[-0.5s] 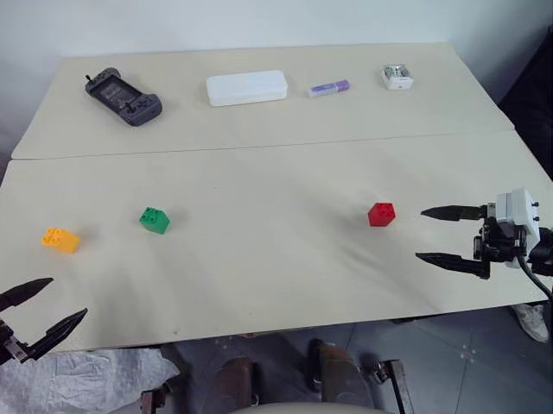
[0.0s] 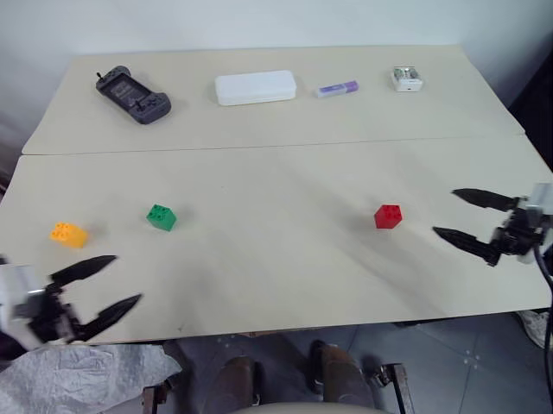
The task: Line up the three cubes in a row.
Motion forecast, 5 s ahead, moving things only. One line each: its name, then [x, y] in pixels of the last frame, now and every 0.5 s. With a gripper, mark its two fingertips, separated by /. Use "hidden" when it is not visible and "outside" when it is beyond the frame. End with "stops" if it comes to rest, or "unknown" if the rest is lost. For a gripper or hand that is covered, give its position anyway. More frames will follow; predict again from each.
red toy block: [388, 216] [388, 216] [387, 216] [384, 215] [358, 217] [333, 219] [320, 222] [326, 223] stops
green toy block: [162, 217] [162, 217] [163, 216] [163, 216] [159, 217] [155, 218] [154, 219] [162, 216] [166, 215] [178, 214] [243, 216]
left gripper: [118, 256]/[143, 294] [163, 250]/[183, 290] [208, 244]/[224, 285] [233, 239]/[247, 281] [219, 233]/[236, 273] [205, 227]/[226, 265] [176, 232]/[202, 263] [70, 268]/[117, 277] [121, 199]/[159, 210] [163, 210]/[184, 220] [239, 208]/[245, 226]
right gripper: [451, 191]/[432, 228] [429, 196]/[408, 219] [407, 201]/[384, 210] [387, 207]/[365, 208] [356, 208]/[343, 216] [325, 210]/[322, 224] [313, 208]/[317, 235] [352, 206]/[353, 253] [375, 216]/[371, 262] [377, 221]/[369, 266] [408, 244]/[396, 289]

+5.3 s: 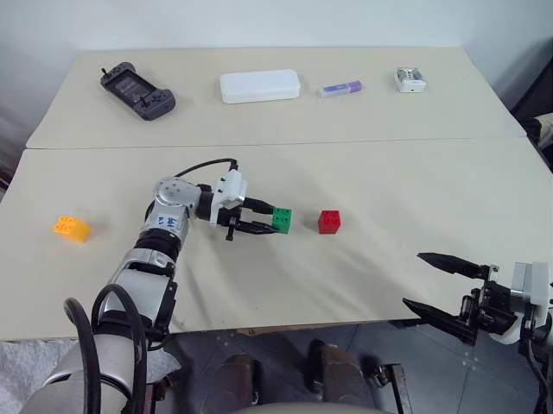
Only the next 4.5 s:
green toy block: [281, 220] [275, 221] [266, 222] [265, 223] [268, 223] [260, 225] [265, 223] [262, 223] [264, 223] [258, 224]
yellow toy block: [72, 229] [74, 227] [68, 231] [69, 230] [71, 229] [60, 237] [134, 222] [210, 225] [212, 223] [206, 226]
left gripper: [278, 210]/[280, 230] [271, 211]/[274, 230] [255, 199]/[256, 228] [141, 222]/[166, 242] [30, 269]/[76, 266] [51, 233]/[84, 234] [149, 209]/[161, 223] [230, 218]/[230, 235] [231, 210]/[232, 239] [162, 223]/[171, 258]
right gripper: [416, 254]/[402, 299] [408, 249]/[393, 293] [396, 237]/[381, 281] [366, 212]/[354, 258] [342, 200]/[335, 248] [340, 204]/[333, 252] [348, 206]/[338, 253] [356, 209]/[344, 255] [358, 212]/[344, 258] [370, 210]/[362, 258]

